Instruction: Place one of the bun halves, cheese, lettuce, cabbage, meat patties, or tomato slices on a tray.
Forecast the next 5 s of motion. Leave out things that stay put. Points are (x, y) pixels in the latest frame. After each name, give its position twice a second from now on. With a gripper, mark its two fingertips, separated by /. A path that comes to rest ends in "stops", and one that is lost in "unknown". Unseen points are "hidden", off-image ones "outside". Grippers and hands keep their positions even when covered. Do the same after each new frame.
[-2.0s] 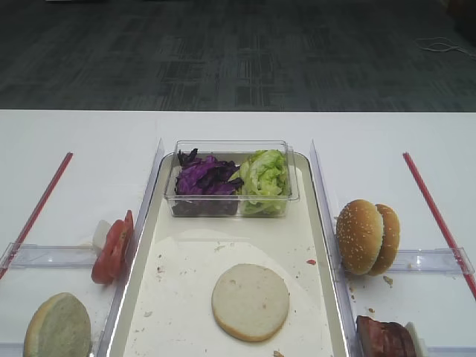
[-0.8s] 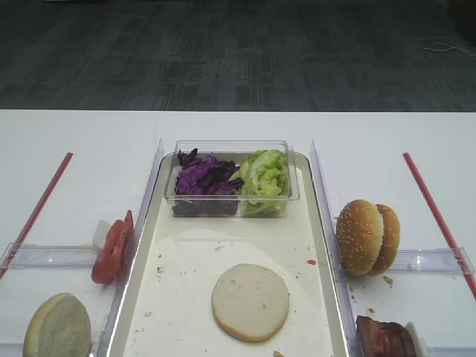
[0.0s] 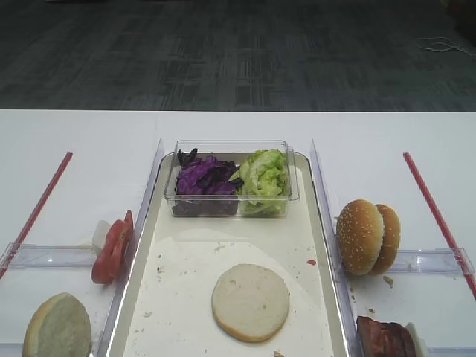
robot's right gripper: outside outside (454, 66)/outside (446, 60)/outside (427, 58)/(466, 60) (379, 82)/(416, 86) (283, 112)/(315, 115) (241, 144)/(272, 147) (234, 165)/(264, 168) (238, 178)/(267, 180) (245, 186)/(269, 187)

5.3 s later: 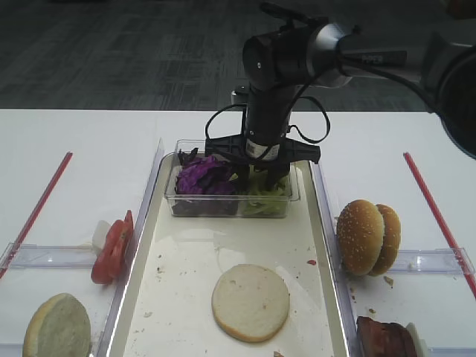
green lettuce leaf: (260, 177) (260, 175) (261, 175) (260, 171) (251, 159) (243, 147) (227, 151) (230, 179) (243, 229) (252, 277) (252, 285)
robot's right gripper: (248, 188)/(267, 188) (252, 184)/(265, 184) (257, 182)/(264, 182) (260, 170)/(262, 170) (256, 159)/(258, 159) (231, 150)/(234, 150) (208, 156)/(210, 156) (216, 181)/(219, 180) (238, 237)/(240, 236) (240, 277)/(243, 277) (240, 286)/(242, 286)

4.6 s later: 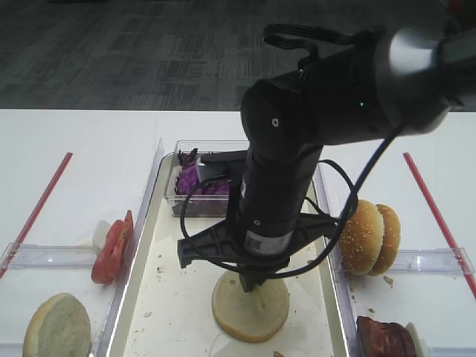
green lettuce leaf: (255, 284) (252, 285) (256, 303) (255, 301) (255, 298) (255, 295) (255, 293) stops
robot's right gripper: (244, 285)/(246, 284) (240, 287)/(242, 286) (245, 308)/(247, 307) (242, 312)/(249, 311) (226, 321)/(271, 311) (221, 313)/(266, 303) (214, 238)/(257, 228) (189, 179)/(231, 172) (226, 152)/(260, 149) (298, 122)/(329, 121) (365, 105)/(396, 106)

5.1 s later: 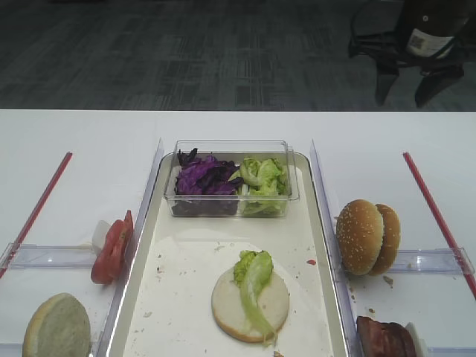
robot's right gripper: (383, 102)/(414, 104) (423, 99)/(455, 100) (422, 94)/(454, 96) (467, 45)/outside outside outside stops

